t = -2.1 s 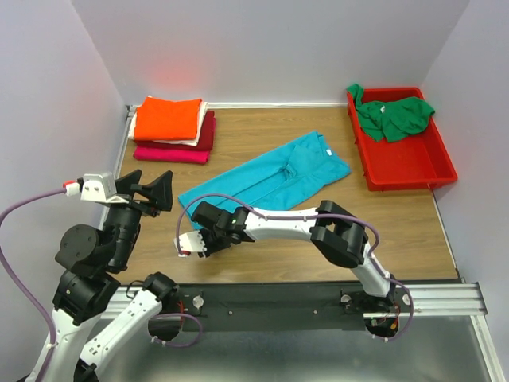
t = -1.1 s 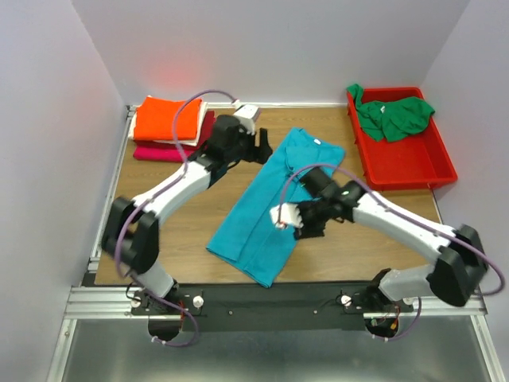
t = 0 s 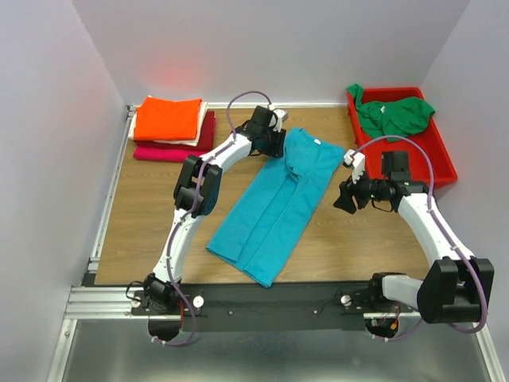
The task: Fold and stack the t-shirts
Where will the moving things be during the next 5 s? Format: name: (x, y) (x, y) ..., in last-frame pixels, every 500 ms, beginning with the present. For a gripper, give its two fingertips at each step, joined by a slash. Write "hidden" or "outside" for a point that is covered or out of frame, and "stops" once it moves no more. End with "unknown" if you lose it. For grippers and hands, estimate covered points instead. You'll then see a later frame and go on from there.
turquoise t-shirt: (275, 204) (275, 204) (267, 197) (258, 189) (258, 189) (259, 189) (284, 177) stops
robot's left gripper: (273, 152)/(281, 155) (275, 153)/(276, 154) (255, 145)/(255, 145) (240, 120)/(249, 120) (175, 119)/(204, 128) (169, 154)/(198, 163) (203, 163)/(225, 183) (262, 197)/(266, 226) (276, 235)/(273, 252) (271, 234)/(268, 251) (269, 232)/(268, 240)
robot's right gripper: (334, 204)/(342, 193) (335, 204)/(344, 193) (335, 204)/(344, 193) (327, 207)/(334, 200) (292, 185)/(301, 184) (291, 173)/(291, 173) (311, 159)/(320, 157) (316, 207)/(321, 184) (315, 255)/(310, 231) (313, 244)/(312, 226) (313, 239)/(313, 228)

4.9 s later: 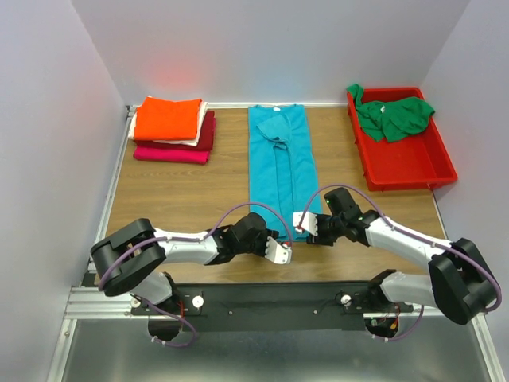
turquoise t-shirt: (284, 176) (283, 177) (279, 173) (281, 161) (281, 152) (281, 148) (279, 150) (280, 161) (283, 176) (283, 179) (281, 169)
robot's left gripper: (269, 232)/(268, 241) (267, 236)/(267, 236) (270, 229)/(270, 229) (262, 172)/(262, 172) (261, 152)/(261, 152) (261, 146)/(261, 146) (258, 162)/(258, 162) (270, 210)/(270, 210) (277, 243)/(277, 243) (267, 221)/(267, 221) (259, 160)/(259, 160)
robot's right gripper: (313, 240)/(313, 227) (314, 234)/(314, 234) (309, 216)/(309, 216) (311, 165)/(311, 165) (306, 149)/(306, 149) (305, 143)/(305, 143) (308, 163)/(308, 163) (319, 208)/(319, 208) (326, 228)/(326, 228) (322, 209)/(322, 209) (309, 159)/(309, 159)

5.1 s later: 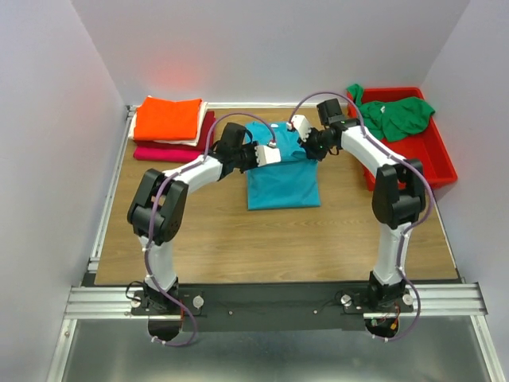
turquoise t-shirt: (281, 167) (280, 161) (278, 159) (276, 158) (276, 158) (276, 158) (276, 156) (280, 170) (291, 195) (289, 184) (288, 174)
robot's left gripper: (258, 159)/(258, 159) (255, 147)/(257, 152) (223, 102)/(241, 123) (252, 183)/(252, 203) (261, 182)/(259, 200) (261, 186)/(257, 203) (259, 194)/(259, 195) (265, 204)/(265, 204) (271, 246)/(271, 246) (272, 240)/(272, 240) (266, 147)/(266, 147)
robot's right gripper: (308, 157)/(308, 157) (299, 153)/(306, 143) (299, 153)/(314, 136) (309, 203)/(307, 182) (307, 202)/(305, 185) (306, 198)/(305, 184) (306, 192)/(306, 189) (311, 202)/(311, 202) (325, 239)/(325, 239) (326, 232)/(326, 232) (313, 155)/(313, 155)

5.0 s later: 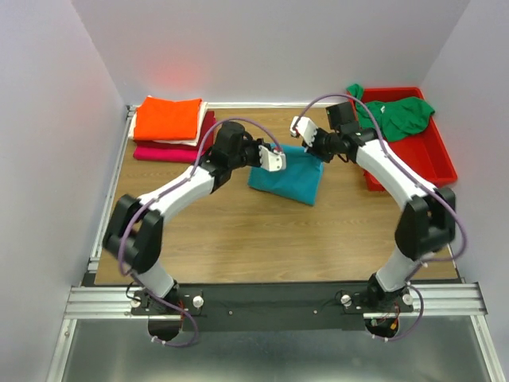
turquoise t-shirt: (288, 173) (291, 171) (291, 170) (291, 168) (291, 167) (291, 167) (296, 171) (296, 186) (262, 171) (240, 166) (233, 173)
robot's left gripper: (265, 145)/(265, 145) (272, 142)/(272, 142) (272, 141)/(272, 141) (259, 109)/(270, 127) (244, 121)/(260, 134) (255, 148)/(269, 157) (265, 158)/(274, 163) (270, 184)/(270, 184) (252, 149)/(252, 149) (229, 134)/(229, 134) (226, 194)/(226, 194)
robot's right gripper: (313, 153)/(313, 153) (318, 151)/(318, 151) (318, 152)/(318, 152) (319, 155)/(338, 141) (313, 166)/(329, 152) (318, 190)/(331, 177) (320, 191)/(332, 178) stops

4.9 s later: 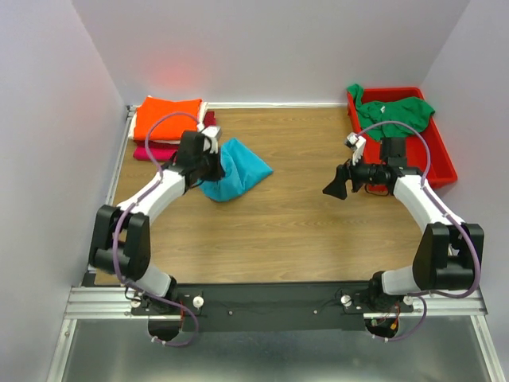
turquoise t-shirt: (233, 170) (234, 186) (235, 191) (235, 191) (235, 191) (235, 191) (238, 192) (242, 199) (248, 207) (254, 212) (259, 213)
robot's left gripper: (224, 174)/(224, 174) (207, 193)/(225, 187) (209, 217)/(219, 208) (212, 226)/(221, 216) (214, 225)/(217, 221) (217, 224)/(220, 221) (225, 213)/(227, 212) (230, 223)/(231, 222) (230, 238)/(237, 232) (220, 240)/(234, 230) (221, 237)/(234, 222)
robot's right gripper: (324, 190)/(336, 177) (322, 192)/(333, 178) (278, 160)/(288, 154) (267, 170)/(278, 168) (266, 172)/(275, 171) (268, 175)/(273, 174) (271, 182)/(271, 182) (277, 195)/(277, 195) (285, 207)/(285, 207) (292, 213)/(292, 213) (297, 211)/(298, 211)

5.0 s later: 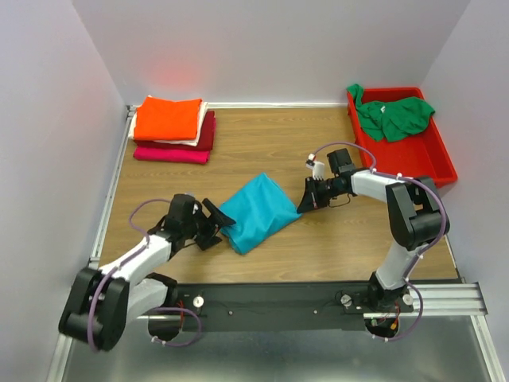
turquoise t-shirt: (259, 213) (263, 208) (267, 202) (269, 199) (253, 175) (236, 150) (224, 128) (213, 117) (206, 104) (198, 98) (190, 103)
robot's left gripper: (221, 237)/(234, 222) (231, 217)/(242, 205) (241, 209)/(245, 207) (246, 203)/(246, 203) (236, 165)/(236, 165) (220, 136)/(220, 136) (210, 110)/(210, 110) (194, 103)/(194, 103) (180, 87)/(180, 87) (172, 83)/(172, 83) (154, 85)/(154, 85)
robot's right gripper: (297, 211)/(298, 211) (297, 211)/(298, 211) (299, 210)/(299, 210) (301, 208)/(303, 208) (303, 192)/(318, 189) (312, 187)/(326, 182) (314, 189)/(328, 185) (317, 187)/(330, 183) (317, 188)/(331, 184) (320, 186)/(333, 182) (321, 185)/(335, 182)

